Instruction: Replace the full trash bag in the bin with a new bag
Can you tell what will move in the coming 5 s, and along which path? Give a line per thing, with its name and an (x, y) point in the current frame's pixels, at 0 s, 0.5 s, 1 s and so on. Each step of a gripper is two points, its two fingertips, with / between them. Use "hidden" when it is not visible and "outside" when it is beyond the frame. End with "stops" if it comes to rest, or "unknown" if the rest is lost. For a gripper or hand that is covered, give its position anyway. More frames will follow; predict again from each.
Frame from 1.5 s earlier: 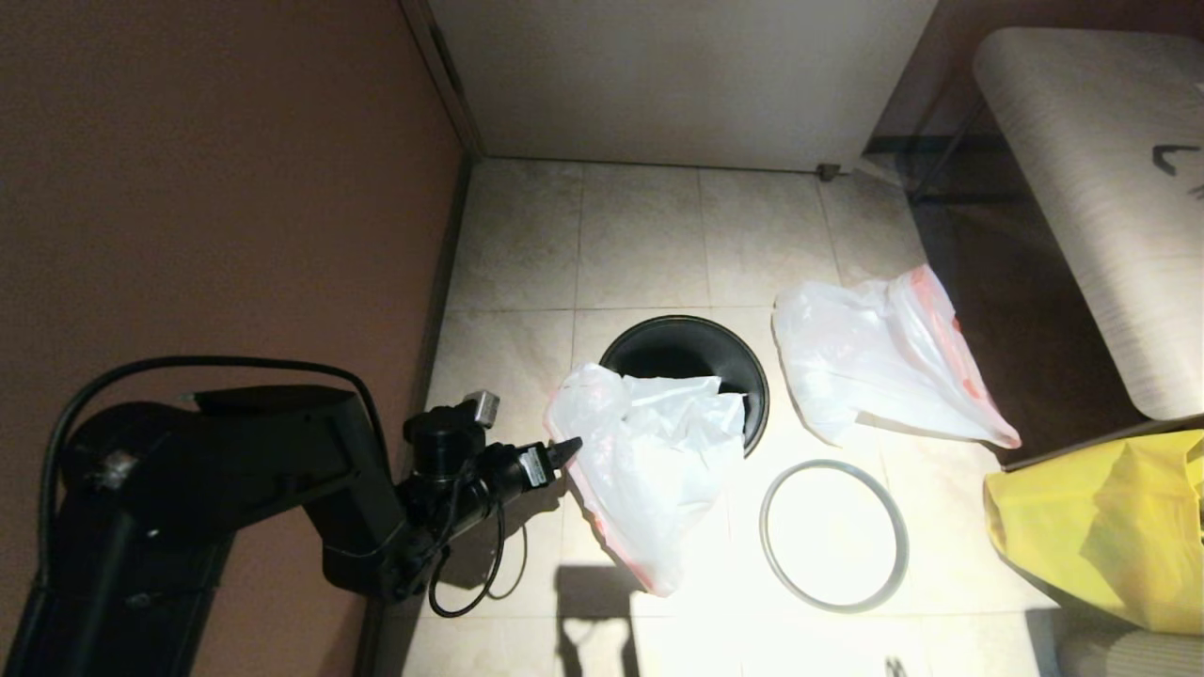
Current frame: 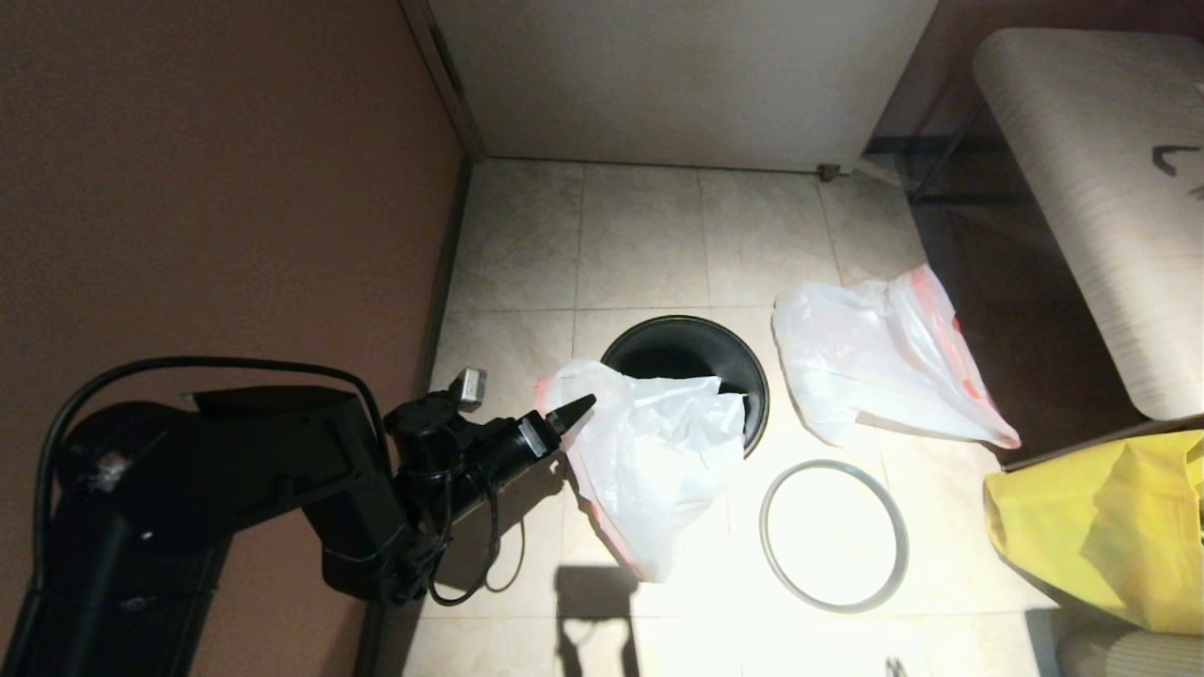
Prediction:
white plastic bag with red trim: (643, 457) (644, 454) (645, 452) (645, 446) (648, 430) (658, 421) stops
robot's left gripper: (553, 420)/(594, 399) (571, 415)/(610, 393) (581, 405)/(599, 395) (588, 401)/(589, 401) (640, 363)/(640, 362) (704, 299)/(705, 299) (777, 370)/(778, 370) (779, 393)/(780, 393) (772, 391)/(774, 391) (745, 392)/(746, 392) (754, 366)/(794, 368)

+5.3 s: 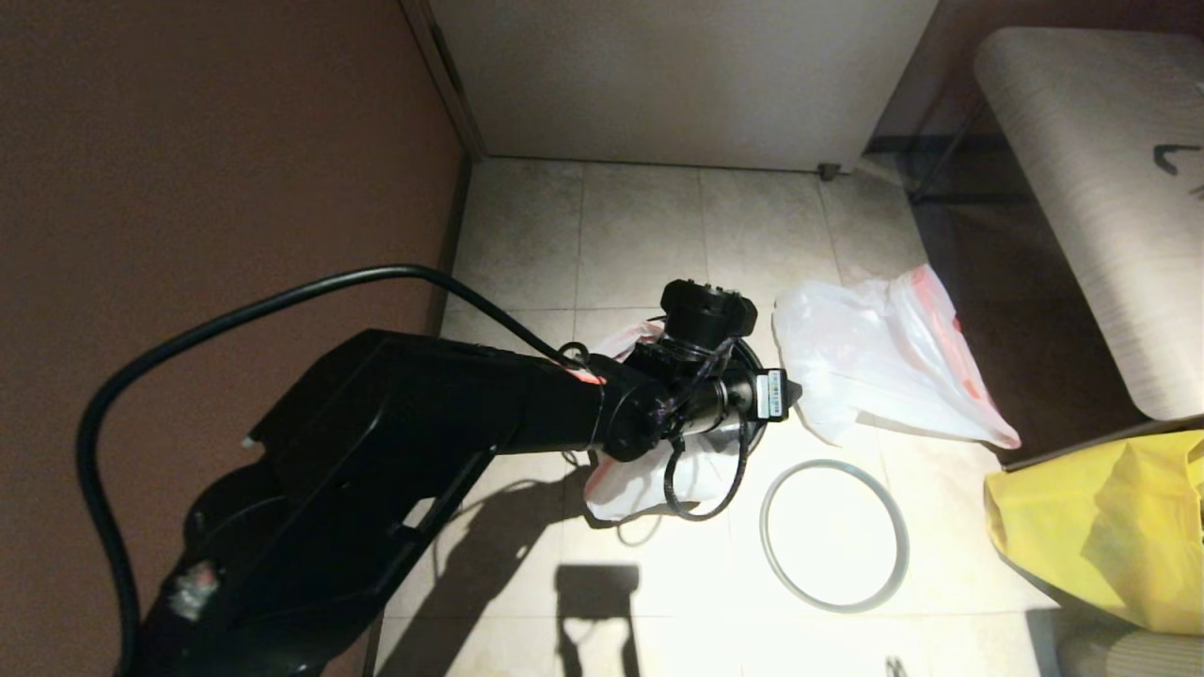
robot's left gripper: (742, 391)/(802, 394) (685, 382)/(768, 381) (628, 386)/(681, 383) (539, 402)/(541, 402) (473, 389)/(475, 389) (467, 346)/(469, 346) (493, 341)/(495, 341) (486, 334)/(488, 334) (481, 333)/(483, 333) (480, 333)/(482, 333) (475, 325)/(477, 325)
robot's right gripper: outside outside outside outside outside outside (1171, 326)/(1174, 325) (860, 284)/(861, 283) (703, 342)/(730, 337) (685, 351)/(744, 342) (694, 377)/(765, 365)

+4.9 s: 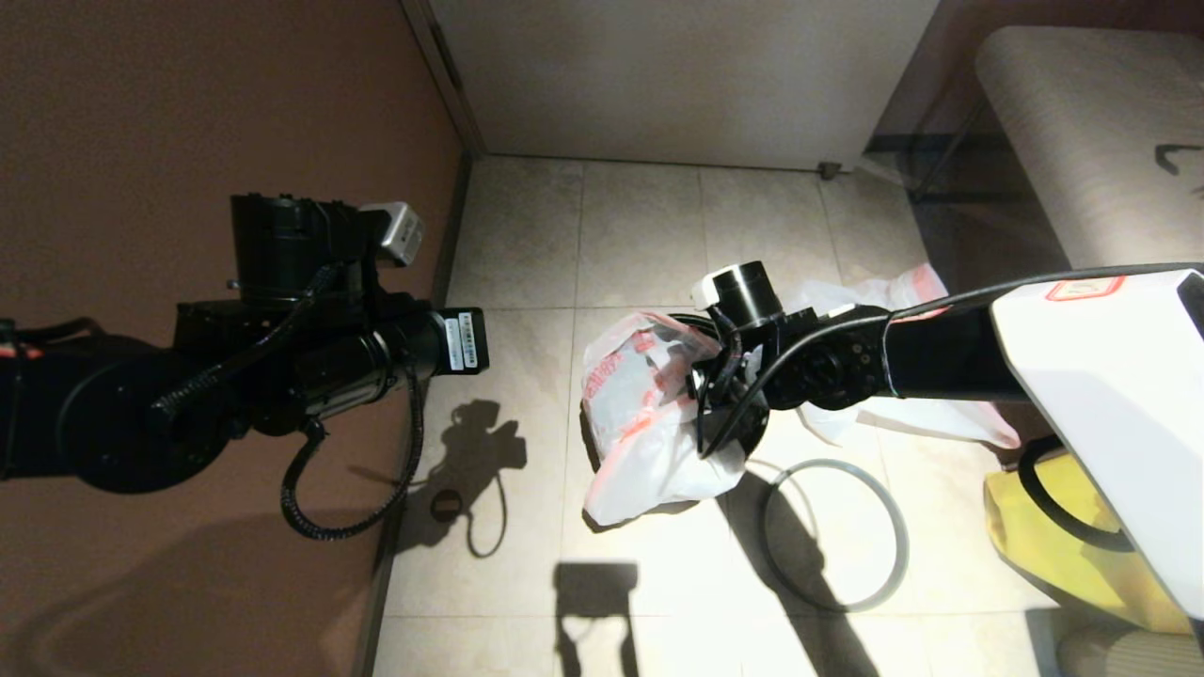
white plastic bag with red trim: (660, 416) (659, 416) (657, 418) (664, 393) (671, 368) (676, 348) (668, 348) (663, 351) stops
robot's left gripper: (476, 327)/(477, 327) (474, 322)/(476, 322) (477, 326)/(479, 326) (511, 358)/(512, 358) (521, 438)/(523, 438) (559, 523)/(560, 523) (605, 470)/(606, 470) (570, 446)/(594, 436) (524, 422)/(570, 385) (530, 423)/(578, 374) (536, 434)/(578, 375)
robot's right gripper: (695, 377)/(765, 364) (700, 366)/(753, 361) (715, 353)/(717, 353) (716, 237)/(718, 238) (732, 191)/(734, 191) (743, 133)/(745, 133) (741, 129)/(743, 130) (739, 180)/(740, 180) (736, 188)/(738, 189) (736, 187)/(737, 188) (723, 186)/(725, 187)

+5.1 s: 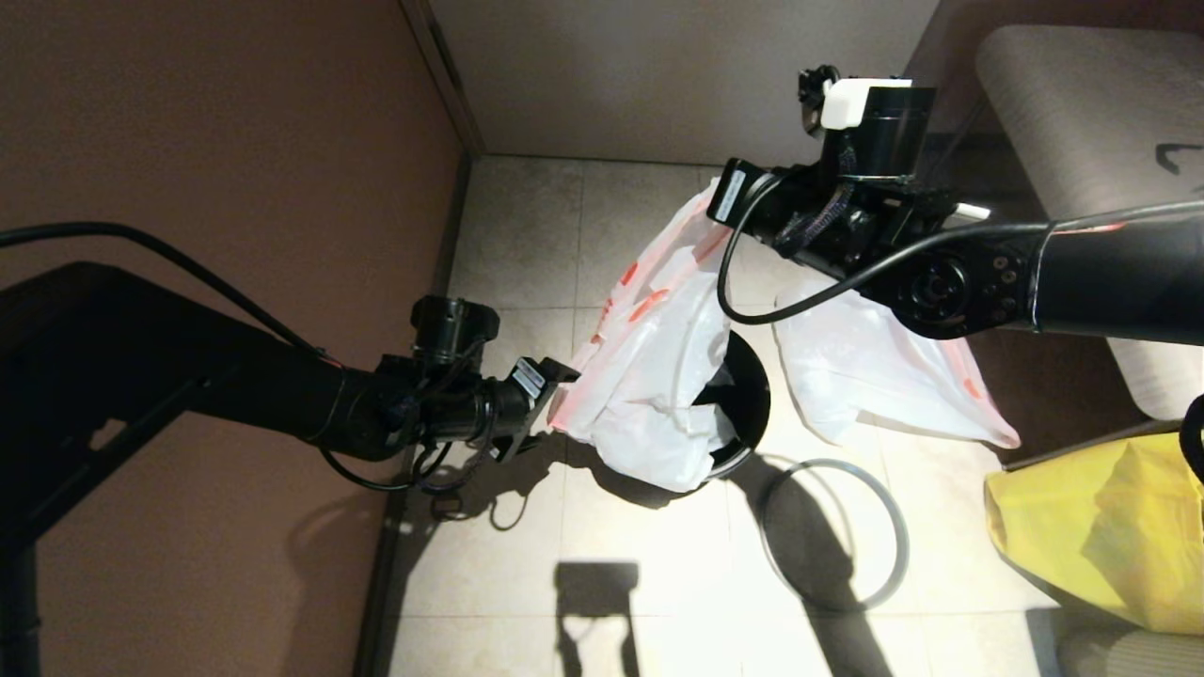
white plastic bag with red trim: (657, 350) (657, 350) (655, 351) (659, 349) (670, 352) (677, 350) (681, 417) (678, 446) (674, 458) (663, 411) (665, 415)
robot's left gripper: (538, 438)/(580, 379) (546, 458)/(589, 397) (570, 454)/(591, 425) (600, 449)/(601, 448) (574, 408)/(574, 408) (594, 350)/(595, 349) (589, 458)/(590, 457) (585, 491)/(586, 491) (581, 481)/(582, 480) (555, 444)/(556, 444) (560, 447)/(570, 443)
robot's right gripper: (723, 184)/(725, 185) (720, 182)/(722, 182) (713, 179)/(715, 180) (714, 162)/(716, 162) (757, 252)/(759, 252) (780, 214)/(782, 215) (791, 409)/(792, 409) (779, 477)/(780, 477) (759, 454)/(760, 454) (752, 396)/(753, 396) (757, 396)/(758, 396)

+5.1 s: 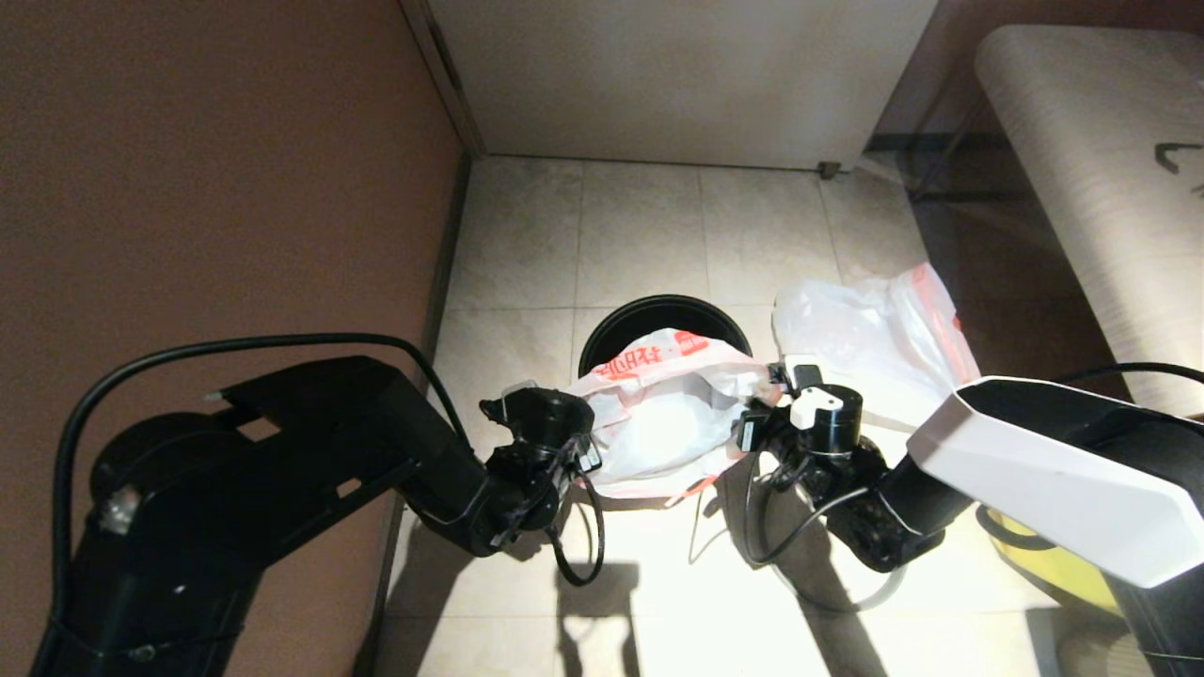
white plastic bag with red trim: (666, 416) (671, 418) (675, 420) (682, 419) (689, 421) (692, 427) (674, 434) (623, 454) (604, 448) stops
black round trash bin: (666, 378) (670, 380) (674, 381) (676, 382) (680, 392) (685, 413) (673, 411) (632, 419) (613, 416) stops
robot's left gripper: (557, 450)/(573, 444) (538, 469)/(593, 453) (569, 451)/(633, 432) (589, 439)/(652, 418) (618, 431)/(643, 424) (627, 427)/(634, 424) (604, 426)/(611, 423) (548, 447)/(555, 443) (534, 450)/(540, 446) (535, 455)/(542, 451) (543, 458)/(550, 454)
robot's right gripper: (758, 398)/(759, 398) (761, 406)/(762, 406) (765, 407)/(766, 407) (769, 408)/(770, 408) (774, 406)/(775, 406) (788, 433)/(790, 433) (764, 442)/(788, 437) (703, 482)/(758, 461) (665, 499)/(732, 471) (672, 500)/(733, 472) (682, 460)/(684, 459)

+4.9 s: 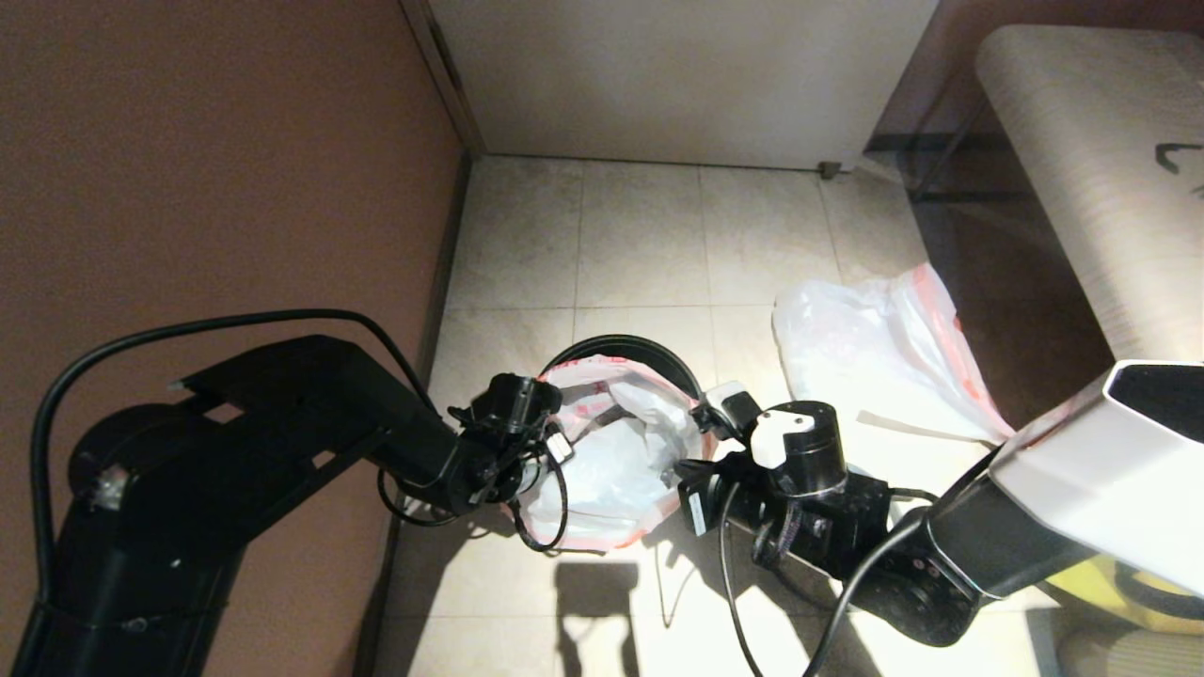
white plastic bag with red trim: (609, 455) (609, 455) (607, 457) (609, 452) (614, 453) (624, 462) (636, 474) (659, 488) (675, 493) (684, 498) (692, 502)
black round trash bin: (619, 418) (619, 418) (619, 418) (619, 418) (619, 418) (629, 426) (643, 438) (659, 461) (671, 470) (675, 474) (682, 484)
robot's left gripper: (543, 459)/(550, 455) (545, 457)/(551, 454) (545, 458)/(551, 454) (545, 459)/(552, 455) (546, 460)/(552, 456) (554, 469)/(561, 465) (569, 478)/(576, 474) (588, 499)/(595, 496) (596, 505)/(603, 502) (597, 503)/(604, 500) (607, 513)/(614, 511)
robot's right gripper: (678, 463)/(686, 459) (691, 477)/(692, 477) (698, 508)/(699, 507) (701, 456)/(701, 456) (726, 474)/(728, 474) (722, 448)/(723, 448) (713, 446)/(715, 446) (744, 392)/(745, 392) (756, 400)/(758, 399) (797, 411)/(799, 411) (774, 397)/(775, 397)

